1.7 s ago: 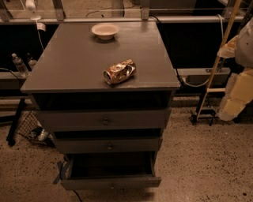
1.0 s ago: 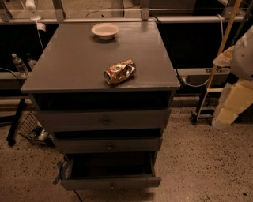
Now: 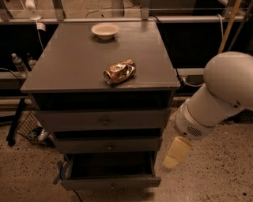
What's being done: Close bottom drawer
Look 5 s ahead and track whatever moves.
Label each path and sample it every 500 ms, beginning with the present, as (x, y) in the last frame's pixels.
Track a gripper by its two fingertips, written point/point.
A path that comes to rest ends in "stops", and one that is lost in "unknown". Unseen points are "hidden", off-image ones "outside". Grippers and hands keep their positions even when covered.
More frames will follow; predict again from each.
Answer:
robot gripper with yellow fingers: (165, 169)/(170, 119) (157, 174)/(163, 130) (153, 181)/(161, 143) (150, 187)/(160, 155) (144, 191)/(154, 164) (143, 194)/(152, 166) (141, 197)/(151, 168) (140, 199)/(150, 171) (140, 200)/(149, 176) (139, 200)/(149, 180) (140, 200)/(149, 184)

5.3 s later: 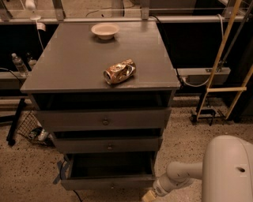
grey drawer with round knob: (111, 171) (111, 171) (111, 171) (111, 171) (111, 171) (111, 171) (111, 170) (111, 168) (111, 166) stops
robot gripper with yellow fingers: (142, 200)/(148, 186) (142, 200)/(145, 190) (143, 198)/(142, 195) (143, 197)/(141, 194) (143, 195)/(141, 192) (143, 192)/(141, 189) (142, 190)/(140, 187) (139, 186)/(137, 183) (136, 182)/(134, 179) (135, 180)/(133, 177) (134, 179)/(132, 176)

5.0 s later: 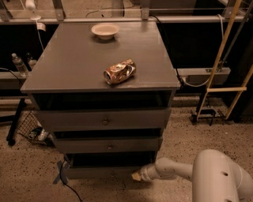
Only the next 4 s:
grey drawer with round knob: (111, 165) (112, 163) (112, 162) (112, 161) stops
robot gripper with yellow fingers: (134, 179)/(132, 176) (135, 175)/(134, 172) (136, 172)/(135, 168) (136, 169)/(135, 166) (136, 168)/(134, 165) (135, 167)/(133, 164) (134, 167)/(133, 164) (137, 168)/(135, 165) (144, 172)/(142, 168)

